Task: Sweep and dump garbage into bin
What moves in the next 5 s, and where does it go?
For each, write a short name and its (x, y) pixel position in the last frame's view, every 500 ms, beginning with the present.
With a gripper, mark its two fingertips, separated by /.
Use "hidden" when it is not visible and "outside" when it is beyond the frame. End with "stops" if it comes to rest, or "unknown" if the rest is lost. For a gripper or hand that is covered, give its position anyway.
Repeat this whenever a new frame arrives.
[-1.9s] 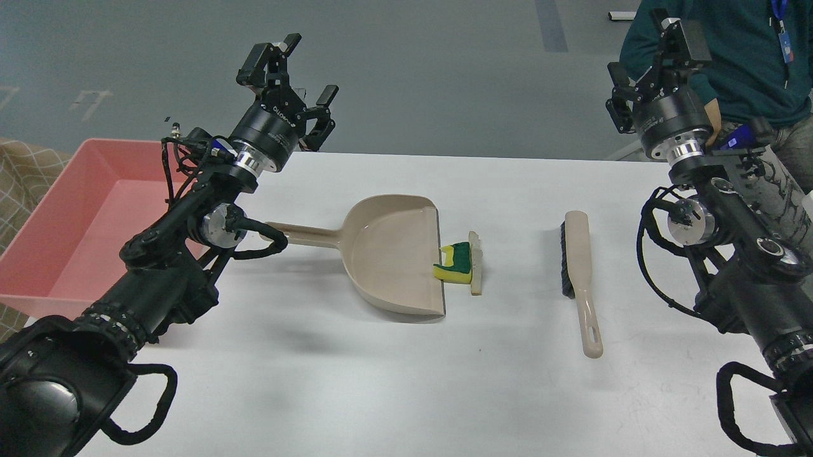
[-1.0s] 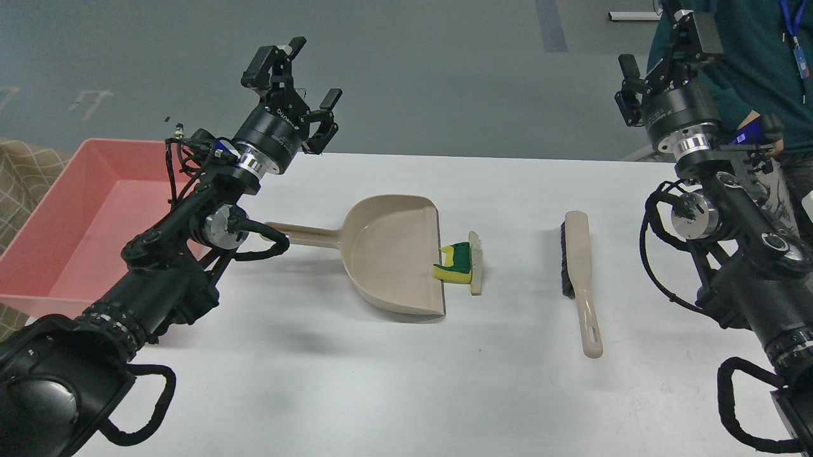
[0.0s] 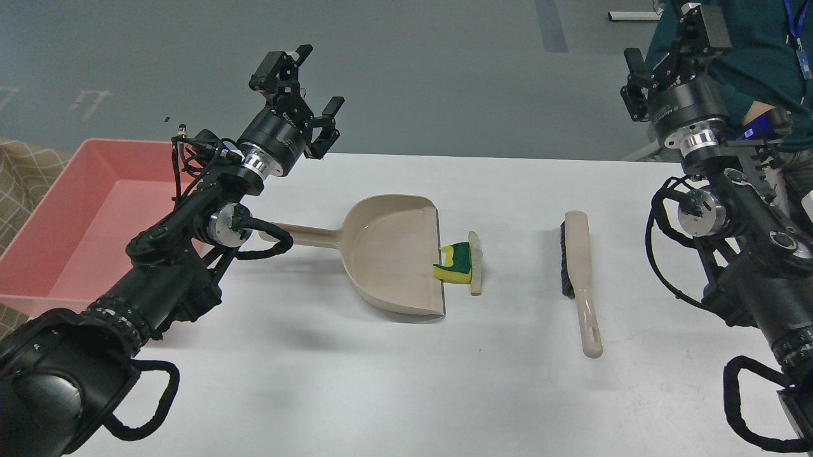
robot's left gripper: (308, 50)/(339, 97) (315, 48)/(345, 95) (343, 33)/(364, 85) (341, 90)/(337, 127) (302, 218)/(283, 235) (294, 249)/(276, 271) (296, 231)/(277, 255) (301, 214)/(283, 239) (302, 213)/(294, 224) (298, 224)/(298, 224) (299, 218)/(299, 218)
robot's right gripper: outside/(632, 47) outside/(631, 48) outside/(631, 49) outside/(632, 46) outside/(632, 47) outside/(631, 47) outside/(631, 48) outside/(633, 46) outside/(634, 45) outside/(635, 45) (643, 31)/(632, 82)

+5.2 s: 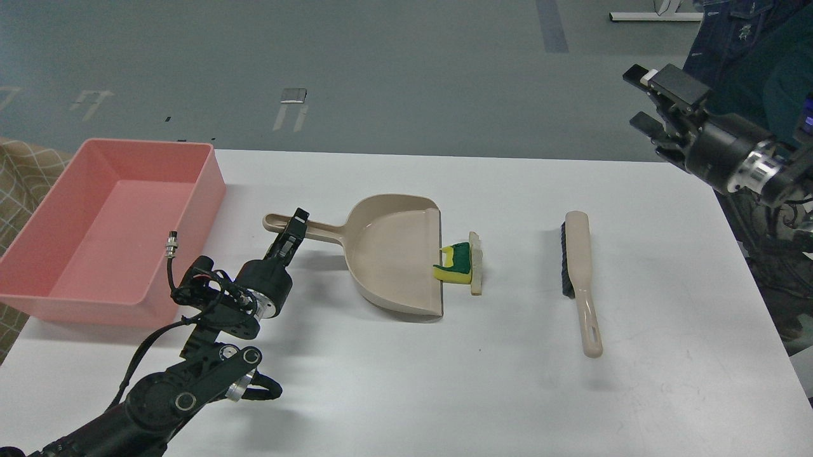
beige hand brush: (579, 275) (579, 275) (579, 275) (579, 275) (579, 275) (579, 275) (579, 275) (579, 275) (579, 275) (565, 274) (539, 274)
robot's right gripper: (633, 91)/(642, 132) (647, 243)/(687, 255) (609, 282)/(648, 291) (583, 305)/(620, 312) (576, 315)/(614, 322) (576, 317)/(614, 325) (575, 318)/(614, 325) (573, 319)/(605, 325) (577, 320)/(594, 323) (590, 324)/(590, 324) (584, 320)/(584, 320)

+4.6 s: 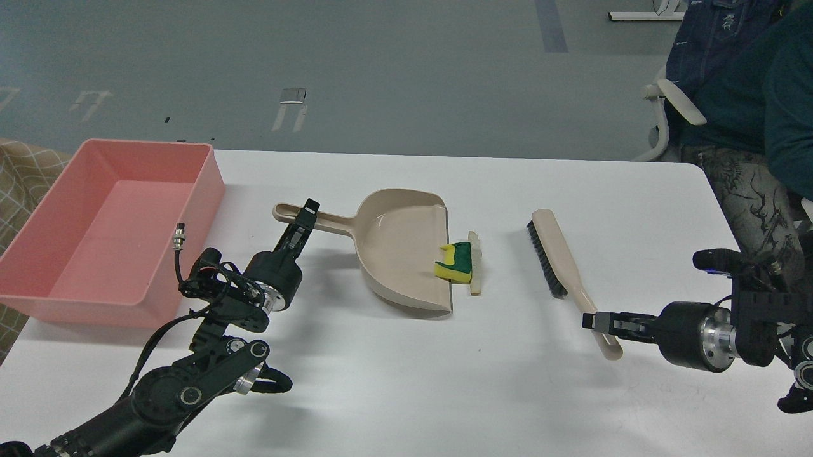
beige dustpan: (391, 245) (390, 246) (389, 248) (389, 248) (391, 243) (371, 184) (233, 152) (71, 142) (29, 151) (12, 134) (48, 84)
beige hand brush: (567, 275) (528, 273) (488, 271) (455, 244) (489, 200) (573, 201) (580, 218) (572, 227) (562, 231) (555, 235) (555, 238)
yellow-green sponge: (455, 264) (451, 265) (444, 266) (407, 268) (391, 264) (375, 206) (235, 174) (70, 165) (61, 190) (101, 245) (121, 277)
triangular bread piece: (475, 263) (470, 261) (461, 260) (422, 254) (403, 244) (383, 185) (242, 153) (73, 143) (54, 149) (101, 192) (136, 219)
robot's left gripper: (311, 207)/(311, 207) (312, 210)/(312, 210) (309, 211)/(309, 211) (309, 211)/(309, 211) (310, 219)/(310, 219) (279, 166)/(279, 166) (88, 102)/(88, 102) outside outside outside outside
robot's right gripper: (589, 324)/(589, 324) (583, 325)/(583, 325) (509, 319)/(509, 319) (444, 296)/(444, 296) (500, 252)/(500, 252) (599, 257)/(599, 257) (594, 267)/(594, 267) (585, 276)/(585, 276) (574, 282)/(574, 282) (569, 284)/(569, 284) (571, 288)/(571, 288)

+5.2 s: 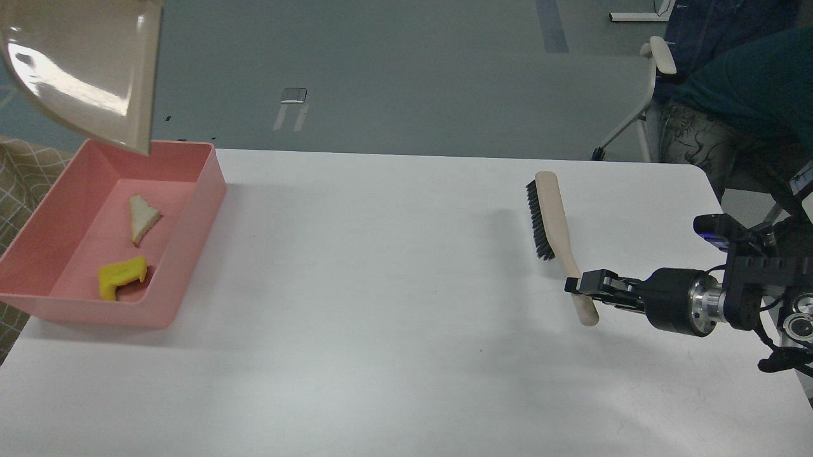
beige dustpan: (79, 57) (180, 111) (282, 165) (355, 212) (357, 230) (362, 238) stops
beige hand brush: (556, 240) (557, 239) (558, 239) (559, 239) (558, 242) (557, 243) (549, 254) (540, 267) stops
robot's left gripper: outside (204, 49)/(204, 49) (298, 136)/(298, 136) (270, 176)/(270, 176) (272, 195)/(272, 195) (283, 194)/(274, 227) (298, 224)/(287, 257) (307, 228)/(296, 260) (300, 217)/(295, 252) (235, 37)/(254, 89) outside
robot's right gripper: (573, 289)/(573, 289) (575, 287)/(575, 287) (575, 288)/(575, 288) (575, 289)/(575, 289) (575, 291)/(575, 291) (573, 294)/(573, 294) (569, 304)/(573, 306) (566, 305)/(587, 314) (636, 262)/(676, 282) (698, 55)/(708, 96) outside

